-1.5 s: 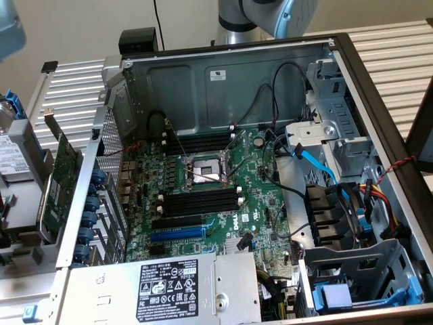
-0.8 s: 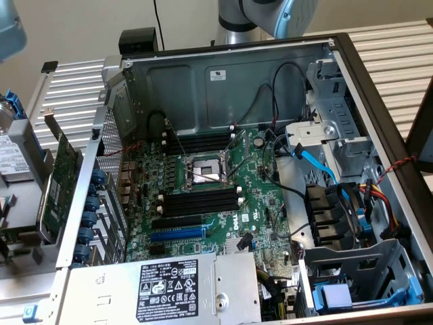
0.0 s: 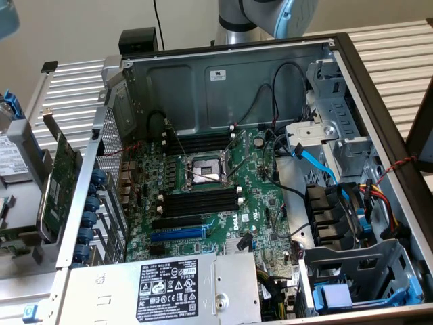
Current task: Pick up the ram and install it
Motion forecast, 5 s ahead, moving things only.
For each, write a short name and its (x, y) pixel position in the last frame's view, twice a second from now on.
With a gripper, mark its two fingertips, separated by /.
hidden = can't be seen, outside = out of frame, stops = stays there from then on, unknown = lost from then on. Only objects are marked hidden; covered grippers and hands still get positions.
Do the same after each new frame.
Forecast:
green RAM stick: hidden hidden hidden (5, 215) (6, 203) (6, 191) (7, 181) (8, 170) (8, 162) (9, 158) (10, 154)

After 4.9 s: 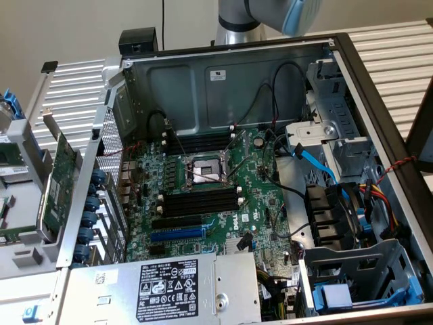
green RAM stick: (9, 154) (11, 151) (13, 148) (14, 145) (18, 143) (23, 142) (28, 141) (36, 139) (56, 137) (75, 135) (94, 133)
black robot gripper: outside outside outside outside outside outside outside (48, 138)/(51, 133) (68, 136)/(70, 131) (87, 134)/(89, 129) (107, 132)/(109, 127)

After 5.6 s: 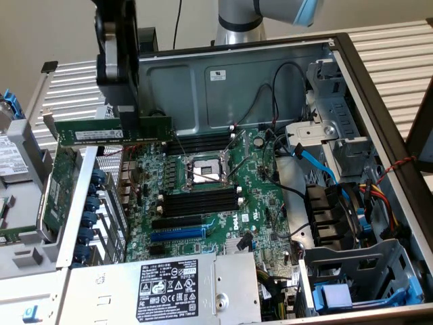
green RAM stick: (114, 131) (125, 131) (140, 129) (157, 125) (172, 125) (180, 122) (183, 116) (183, 106) (184, 106) stops
black robot gripper: (130, 129)/(131, 125) (142, 129)/(142, 125) (156, 127)/(156, 122) (173, 123)/(173, 118) (188, 121)/(188, 116) (195, 118)/(195, 114) (198, 112)/(198, 107) (198, 102)/(198, 98) stops

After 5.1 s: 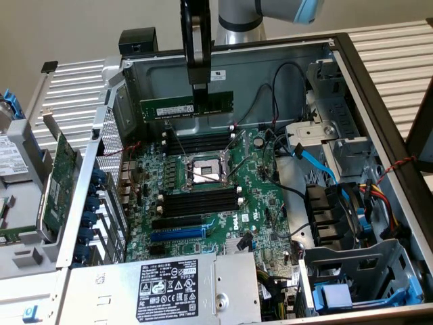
green RAM stick: (187, 106) (188, 111) (189, 115) (190, 119) (191, 124) (191, 126) (192, 129) (193, 131) (194, 133) stops
black robot gripper: (201, 104)/(201, 100) (202, 108)/(202, 104) (202, 112)/(202, 108) (203, 116)/(203, 112) (204, 120)/(204, 116) (204, 122)/(204, 118) (205, 125)/(205, 121) (206, 128)/(206, 124) (207, 131)/(207, 127) stops

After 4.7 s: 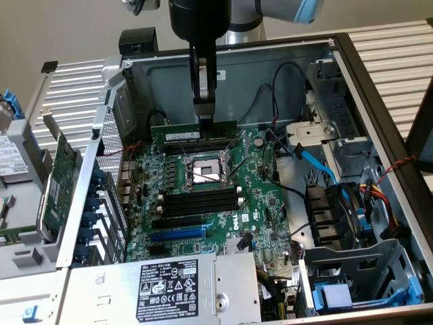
green RAM stick: (194, 133) (194, 137) (195, 140) (196, 143) (196, 146) (197, 152) (198, 157) (198, 162) (198, 167) (198, 172) (198, 175)
black robot gripper: (206, 131)/(206, 127) (206, 134)/(206, 130) (207, 137)/(207, 133) (207, 141)/(207, 137) (208, 145)/(208, 141) (208, 150)/(208, 146) (208, 155)/(208, 151) (209, 160)/(209, 156) (209, 165)/(209, 161) (209, 171)/(209, 167) (209, 174)/(209, 170)

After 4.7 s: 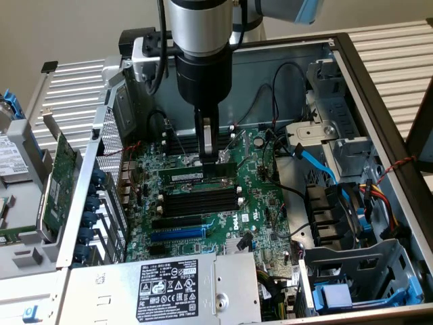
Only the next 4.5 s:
green RAM stick: (198, 174) (198, 176) (198, 179) (198, 180) (198, 181) (198, 183) (198, 184) (199, 185) (199, 187) (199, 189)
black robot gripper: (209, 173)/(209, 169) (209, 175)/(209, 171) (209, 177)/(209, 173) (209, 179)/(209, 175) (209, 180)/(209, 176) (209, 181)/(209, 177) (209, 183)/(209, 179) (210, 184)/(210, 180) (210, 186)/(210, 182) (210, 188)/(210, 184)

